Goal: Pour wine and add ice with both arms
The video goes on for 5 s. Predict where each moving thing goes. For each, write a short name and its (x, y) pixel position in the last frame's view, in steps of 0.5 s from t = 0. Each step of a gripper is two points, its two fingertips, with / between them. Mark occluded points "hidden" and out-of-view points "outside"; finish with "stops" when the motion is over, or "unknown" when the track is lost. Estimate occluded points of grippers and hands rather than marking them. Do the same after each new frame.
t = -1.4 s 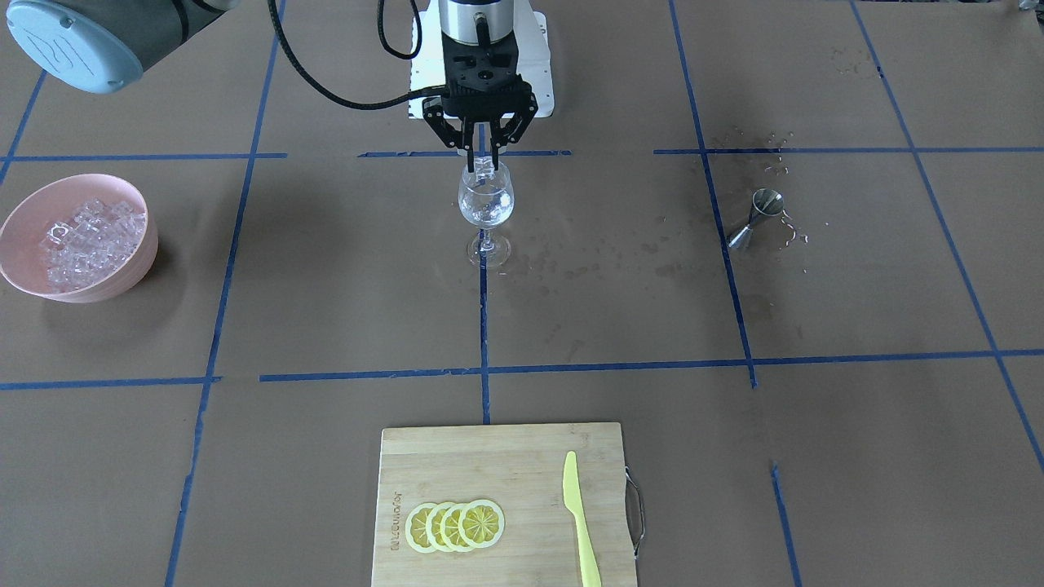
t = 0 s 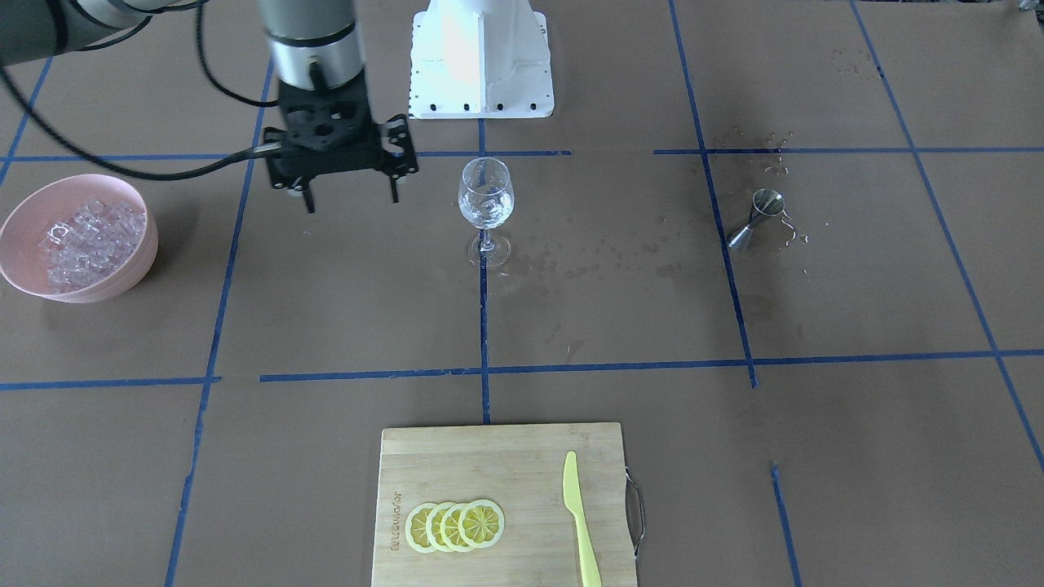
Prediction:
robot's right gripper: (394, 196)/(319, 206) (167, 248)/(76, 268) outside outside outside outside outside outside stops

